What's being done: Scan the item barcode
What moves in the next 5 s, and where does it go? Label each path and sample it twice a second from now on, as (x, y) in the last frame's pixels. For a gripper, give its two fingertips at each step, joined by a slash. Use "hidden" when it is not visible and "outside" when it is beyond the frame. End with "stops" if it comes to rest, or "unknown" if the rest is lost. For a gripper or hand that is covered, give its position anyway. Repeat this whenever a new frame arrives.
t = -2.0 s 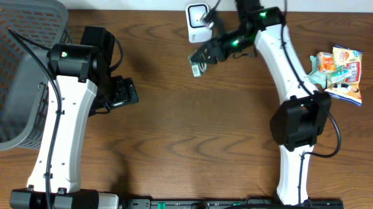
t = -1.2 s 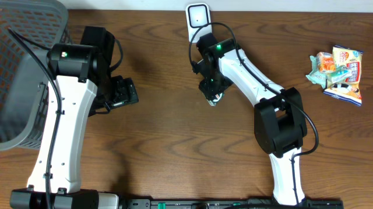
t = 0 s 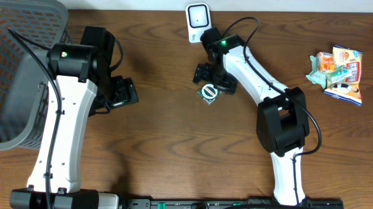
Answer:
small dark green packet with round white logo: (209, 93) (209, 95) (210, 95) (201, 53) (197, 13) (195, 8) (195, 9) (251, 13) (296, 40) (332, 61) (332, 62)
robot's right gripper: (199, 84)/(223, 93) (201, 91)/(221, 103) (205, 92)/(216, 98) (197, 52)/(210, 54) (194, 3)/(208, 4) (191, 6)/(205, 5) (192, 10)/(205, 9) (253, 8)/(267, 9) (324, 38)/(339, 43) (338, 46)/(366, 60) (331, 46)/(359, 62)

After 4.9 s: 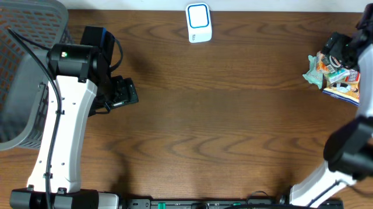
robot's right gripper: (328, 48)/(356, 63) (311, 62)/(345, 76) (282, 108)/(314, 118) (281, 112)/(314, 121) (283, 99)/(317, 103) (279, 114)/(314, 113) (275, 113)/(309, 111) (274, 114)/(306, 113) (271, 118)/(302, 118) stops

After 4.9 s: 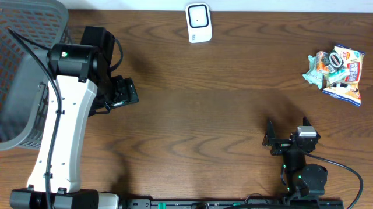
robot's left gripper: (96, 111)/(129, 101) (96, 111)/(129, 101) (96, 111)/(129, 101) (96, 111)/(129, 101) (96, 110)/(129, 101) (114, 93)/(145, 92) (114, 119)/(145, 126) (110, 128)/(141, 135) (115, 120)/(145, 127) (110, 114)/(140, 119) (109, 116)/(139, 120)

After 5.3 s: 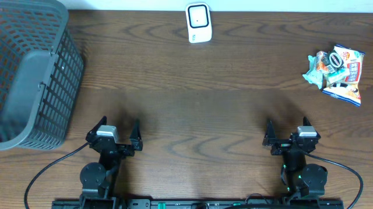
robot's left gripper: (107, 118)/(137, 120) (102, 118)/(133, 119) (99, 118)/(130, 119) stops

